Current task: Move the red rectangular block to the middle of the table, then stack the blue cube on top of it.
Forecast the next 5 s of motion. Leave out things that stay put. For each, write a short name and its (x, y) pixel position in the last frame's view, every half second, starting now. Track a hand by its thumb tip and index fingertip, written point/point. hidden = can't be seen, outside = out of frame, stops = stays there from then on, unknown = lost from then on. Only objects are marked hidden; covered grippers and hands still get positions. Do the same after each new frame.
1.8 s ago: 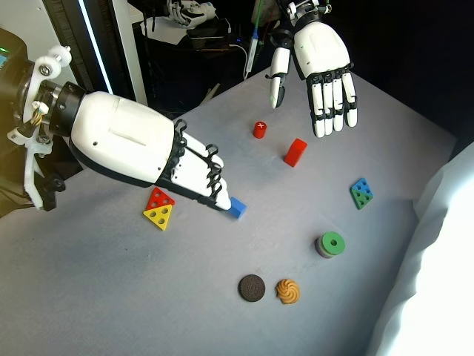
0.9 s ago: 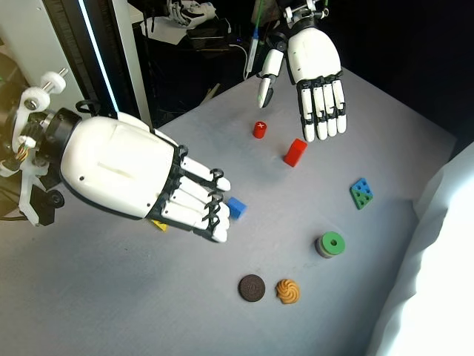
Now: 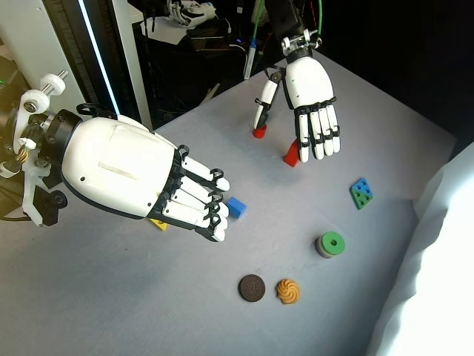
left robot hand: (175, 154)/(227, 187) (172, 156)/(225, 186) (171, 157)/(224, 185) (171, 157)/(223, 183) (171, 157)/(220, 182) (171, 157)/(218, 182) (172, 156)/(218, 182) (172, 156)/(217, 182) stops
right robot hand: (256, 128)/(304, 161) (268, 137)/(305, 169) (274, 141)/(309, 170) (278, 144)/(312, 171) (279, 147)/(309, 172) (277, 151)/(305, 174) (280, 151)/(307, 174) (280, 152)/(307, 174) (280, 152)/(304, 172) (281, 151)/(295, 165) (283, 152)/(297, 168)

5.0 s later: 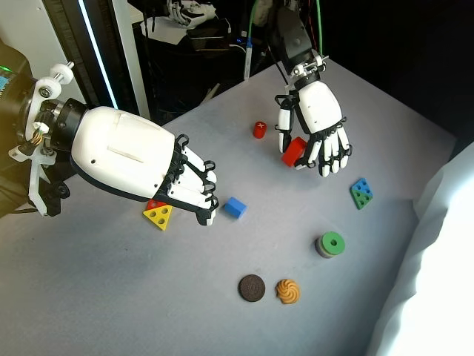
red rectangular block: (294, 151) (279, 158) (267, 164) (263, 168) stops
left robot hand: (172, 156)/(213, 181) (172, 156)/(214, 180) (171, 157)/(213, 182) (172, 157)/(220, 182) (175, 155)/(226, 180) (176, 156)/(227, 180) (181, 165)/(226, 190) (201, 188)/(247, 213) (224, 199)/(278, 217) (228, 200)/(272, 217) (229, 201)/(263, 217)
right robot hand: (283, 152)/(297, 168) (268, 158)/(282, 175) (257, 162)/(270, 180) (253, 166)/(266, 183) (253, 167)/(266, 184) (252, 167)/(269, 188) (247, 165)/(278, 194) (242, 157)/(296, 191) (247, 143)/(317, 177) (275, 134)/(341, 158) (289, 129)/(353, 148)

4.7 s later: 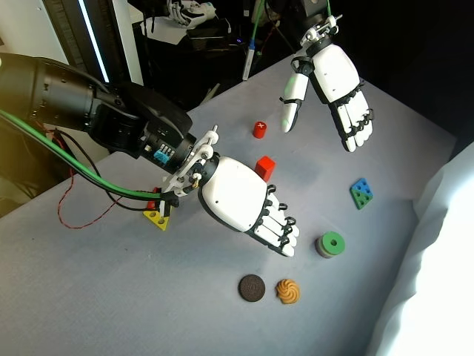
left robot hand: (230, 201)/(270, 217) (228, 202)/(259, 216) (227, 202)/(249, 215) (234, 198)/(255, 211) (241, 194)/(261, 207) (251, 181)/(272, 194) (265, 153)/(288, 166) (263, 149)/(287, 158) (258, 152)/(281, 158) stops
right robot hand: (286, 131)/(351, 151) (292, 128)/(354, 146) (298, 125)/(358, 142) (299, 125)/(357, 142) (300, 124)/(355, 142) (302, 124)/(355, 142) (304, 124)/(355, 142) (307, 124)/(355, 142) (308, 124)/(355, 142) (312, 124)/(358, 141) (315, 124)/(360, 140)

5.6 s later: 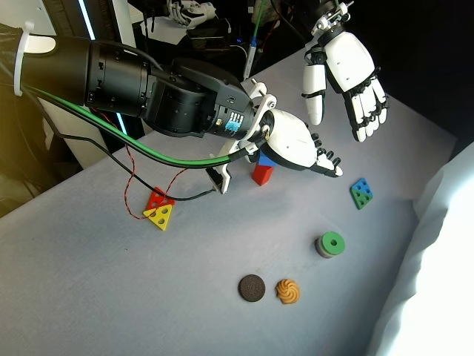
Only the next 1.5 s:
left robot hand: (257, 153)/(281, 159) (257, 150)/(289, 159) (260, 154)/(309, 166) (239, 177)/(293, 198)

